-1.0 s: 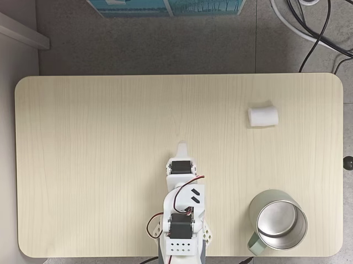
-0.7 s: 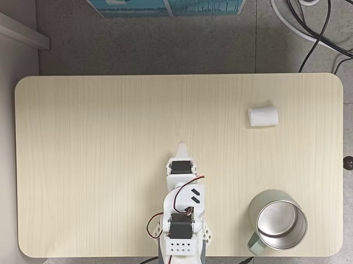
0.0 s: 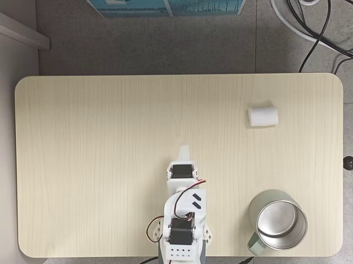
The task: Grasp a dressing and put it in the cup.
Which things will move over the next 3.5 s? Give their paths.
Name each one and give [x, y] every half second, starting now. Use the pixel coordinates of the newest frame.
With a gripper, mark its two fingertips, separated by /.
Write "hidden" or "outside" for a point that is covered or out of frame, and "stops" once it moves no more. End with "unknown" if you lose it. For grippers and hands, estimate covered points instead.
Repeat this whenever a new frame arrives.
white robot gripper: [185, 145]/[185, 146] [221, 139]/[218, 146] [264, 120]/[260, 137] [269, 111]/[267, 131] [265, 112]/[264, 126] [264, 137]/[264, 149] [265, 168]/[265, 180] [266, 187]/[266, 199]

